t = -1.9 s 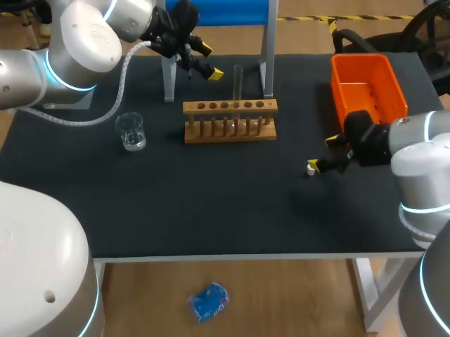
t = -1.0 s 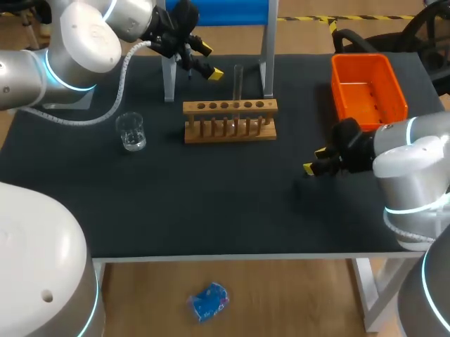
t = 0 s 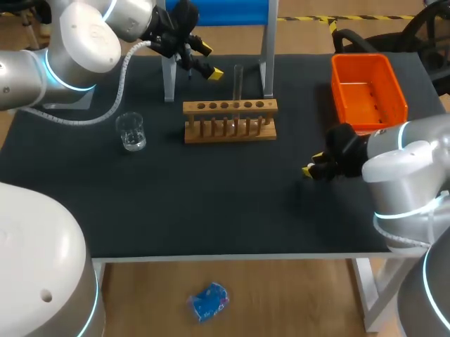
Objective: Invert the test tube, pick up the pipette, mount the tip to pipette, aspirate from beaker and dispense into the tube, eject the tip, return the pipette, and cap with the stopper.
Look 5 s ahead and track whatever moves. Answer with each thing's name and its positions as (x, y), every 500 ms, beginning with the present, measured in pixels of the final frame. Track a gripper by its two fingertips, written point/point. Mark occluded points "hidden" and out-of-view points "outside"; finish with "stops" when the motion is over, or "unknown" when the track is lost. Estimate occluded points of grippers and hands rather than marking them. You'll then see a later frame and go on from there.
small white stopper: (311, 170) (311, 170) (311, 170) (311, 170) (308, 163) (299, 140) (293, 98) (273, 77) (273, 74) (250, 68) (245, 67)
robot's right gripper: (303, 171)/(311, 162) (303, 171)/(310, 162) (303, 170)/(309, 163) (305, 169)/(308, 165) (302, 165)/(305, 160) (294, 138)/(295, 133) (287, 95)/(287, 91) (267, 77)/(267, 72) (267, 73)/(267, 68) (244, 68)/(244, 63) (238, 64)/(237, 59)

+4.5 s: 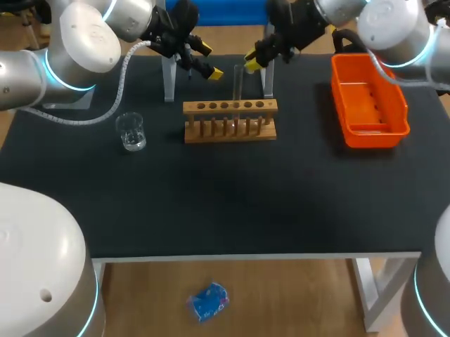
small white stopper: (250, 68) (245, 67) (241, 65) (238, 63) (237, 62) (236, 61) (236, 64) (239, 65) (240, 67) stops
robot's right gripper: (244, 68)/(244, 63) (238, 64)/(237, 59) (235, 64)/(234, 59) (233, 62)/(233, 58) (231, 62)/(231, 58) (232, 60)/(231, 56) (232, 64)/(231, 60) (234, 64)/(233, 60) (234, 67)/(234, 63) stops

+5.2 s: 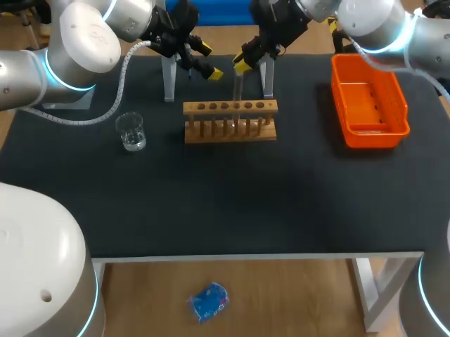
robot's left gripper: (212, 53)/(221, 74) (212, 53)/(221, 74) (212, 53)/(221, 74) (212, 53)/(221, 74) (212, 53)/(221, 74) (212, 53)/(221, 74) (212, 53)/(221, 74) (203, 45)/(218, 63) (182, 40)/(207, 53) stops
robot's right gripper: (234, 71)/(234, 67) (234, 72)/(234, 68) (236, 79)/(234, 67) (241, 81)/(237, 61) (259, 79)/(252, 57) (268, 75)/(261, 53) (269, 73)/(261, 51) (273, 70)/(267, 48) (289, 75)/(287, 56) (289, 77)/(290, 57) (289, 78)/(291, 57)

